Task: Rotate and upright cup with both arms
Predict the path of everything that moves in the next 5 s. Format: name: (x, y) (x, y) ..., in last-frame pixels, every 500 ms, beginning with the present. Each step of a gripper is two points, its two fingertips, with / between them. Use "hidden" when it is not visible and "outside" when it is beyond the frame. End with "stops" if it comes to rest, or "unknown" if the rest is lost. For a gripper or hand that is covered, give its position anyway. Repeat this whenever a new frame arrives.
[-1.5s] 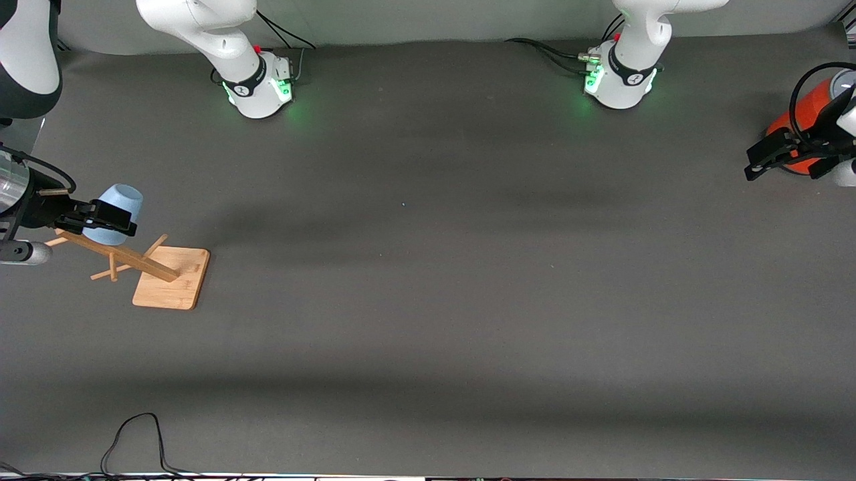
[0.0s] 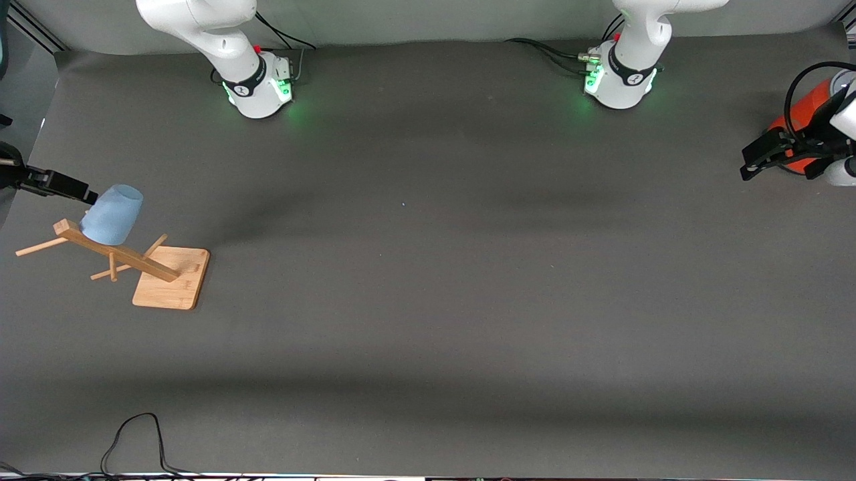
light blue cup: (114, 214) (114, 214) (114, 214) (114, 214) (112, 211) (111, 211) (117, 202) (137, 176) (226, 159) (351, 170) (395, 189)
robot's right gripper: (51, 191)/(94, 199) (54, 186)/(91, 201) (63, 185)/(90, 213) (95, 199)/(117, 227) (105, 203)/(124, 228) (106, 205)/(124, 228) (106, 201)/(125, 224) (133, 172)/(151, 196) (217, 151)/(235, 179) (347, 158)/(359, 189) (431, 188)/(434, 218)

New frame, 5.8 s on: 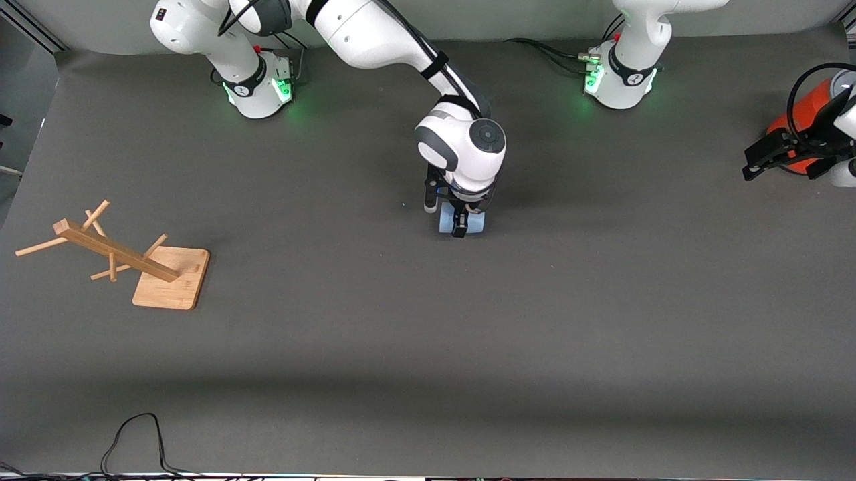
robot's left gripper: (748, 175)/(807, 174) (746, 172)/(805, 171) (740, 173)/(799, 170) (699, 175)/(755, 172) (592, 182)/(644, 177) (481, 201)/(524, 189) (443, 205)/(475, 192) (440, 210)/(467, 199) (455, 209)/(465, 205) (461, 206)/(464, 205) (476, 220)/(479, 219)
robot's right gripper: (456, 208)/(454, 234) (456, 208)/(454, 236) (458, 207)/(456, 238) (414, 169)/(419, 208) (278, 148)/(308, 187) (162, 163)/(208, 182) (123, 189)/(169, 201) (102, 202)/(146, 212) (100, 201)/(144, 210) (97, 202)/(141, 208) (92, 201)/(137, 208)

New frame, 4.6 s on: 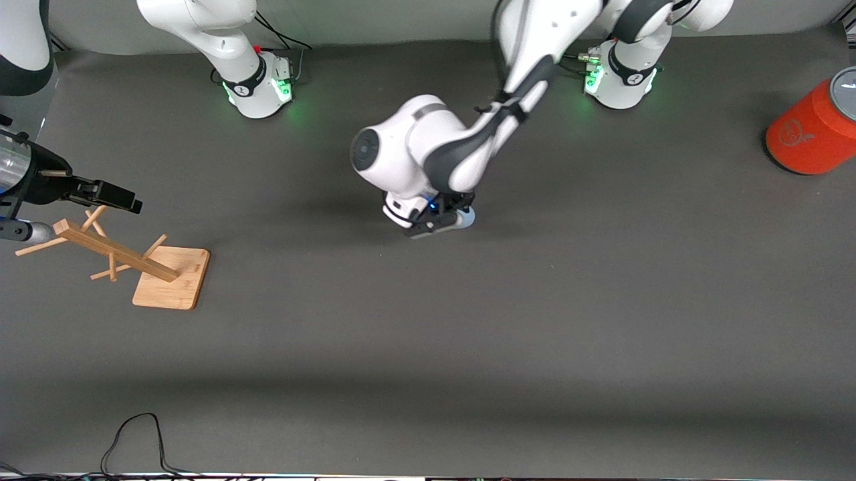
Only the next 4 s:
light blue cup: (453, 215) hidden (482, 209) (469, 204) (458, 202) (450, 200) stops
robot's left gripper: (463, 210)/(466, 209) (483, 214)/(487, 214) (496, 210)/(500, 209) (480, 201)/(482, 200) (458, 196)/(468, 191) (448, 197)/(474, 183) (463, 199)/(499, 186) (562, 216)/(608, 211) (693, 204)/(747, 202)

